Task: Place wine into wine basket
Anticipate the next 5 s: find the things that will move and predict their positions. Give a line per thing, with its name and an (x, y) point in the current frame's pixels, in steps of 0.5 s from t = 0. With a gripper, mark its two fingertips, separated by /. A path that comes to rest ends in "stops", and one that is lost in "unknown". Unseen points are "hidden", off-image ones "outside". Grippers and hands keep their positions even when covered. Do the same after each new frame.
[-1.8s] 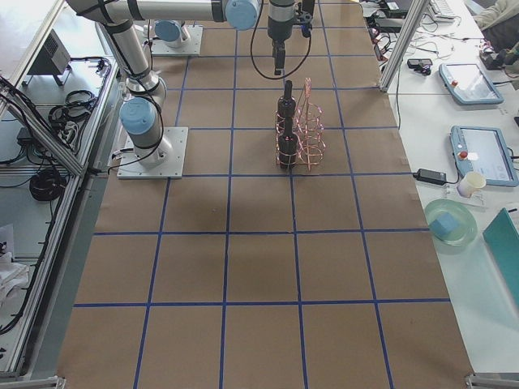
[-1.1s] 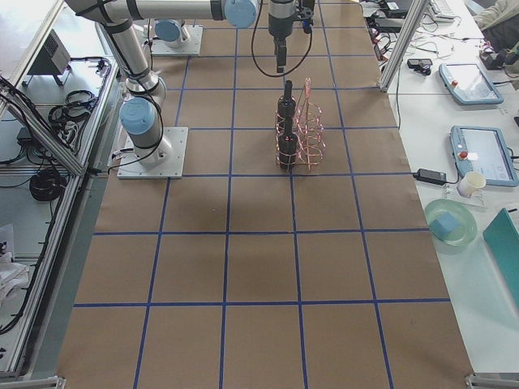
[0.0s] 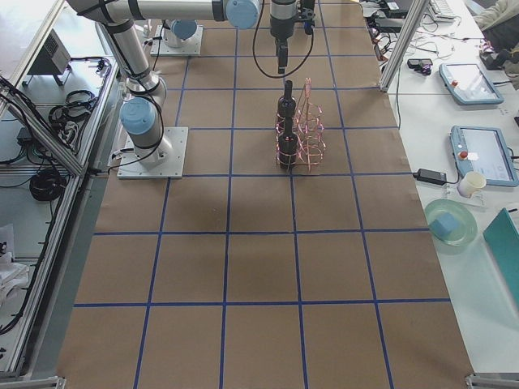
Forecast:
dark wine bottle: hidden hidden hidden hidden hidden hidden hidden hidden hidden (290, 26) (272, 40)
robot's left gripper: outside outside outside outside outside outside outside outside outside outside (274, 6)/(276, 11)

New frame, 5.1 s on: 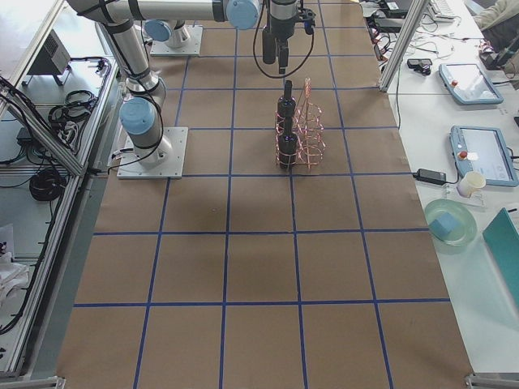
dark wine bottle: (268, 43) (264, 47) (260, 52) (256, 57) (254, 60) stops
robot's left gripper: (269, 12)/(271, 16) (248, 32)/(251, 36) (249, 32)/(252, 37) (256, 29)/(258, 34) (253, 32)/(256, 36) (252, 30)/(257, 37) (259, 11)/(267, 24) outside outside outside outside
robot's right gripper: (279, 58)/(281, 75) (279, 57)/(281, 74) (279, 57)/(281, 74) (279, 57)/(281, 74) (280, 57)/(281, 74) (280, 57)/(281, 74) (279, 55)/(281, 73) (277, 48)/(278, 65) (271, 34)/(270, 50) (263, 24)/(262, 38) (257, 25)/(255, 38)

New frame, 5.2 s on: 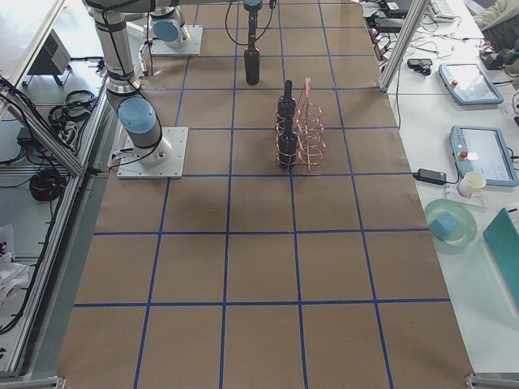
dark wine bottle: (251, 62) (251, 62) (251, 62) (252, 61) (254, 58) (258, 64) (262, 78) (272, 88) (285, 96) (295, 103) (294, 106)
robot's right gripper: (254, 27)/(252, 40) (251, 33)/(249, 46) (253, 33)/(251, 45) (251, 40)/(250, 45) (253, 36)/(252, 41) (254, 36)/(253, 41) (261, 51)/(260, 56) (272, 69)/(271, 74) (290, 76)/(290, 82) (295, 83)/(295, 89) (293, 87)/(294, 93)

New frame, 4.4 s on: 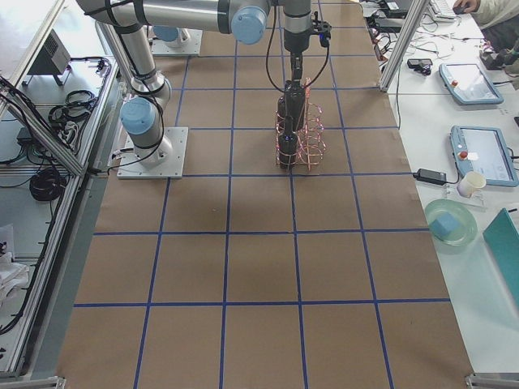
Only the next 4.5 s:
dark wine bottle: (295, 102) (294, 105) (293, 109) (291, 114) (289, 121) (288, 124) stops
robot's right gripper: (295, 82)/(295, 88) (293, 86)/(294, 92) (292, 88)/(293, 94) (292, 93)/(293, 100) (288, 100)/(289, 107) (288, 107)/(289, 113) (290, 102)/(291, 112) (289, 79)/(289, 91) (281, 55)/(280, 66) (280, 53)/(280, 64)

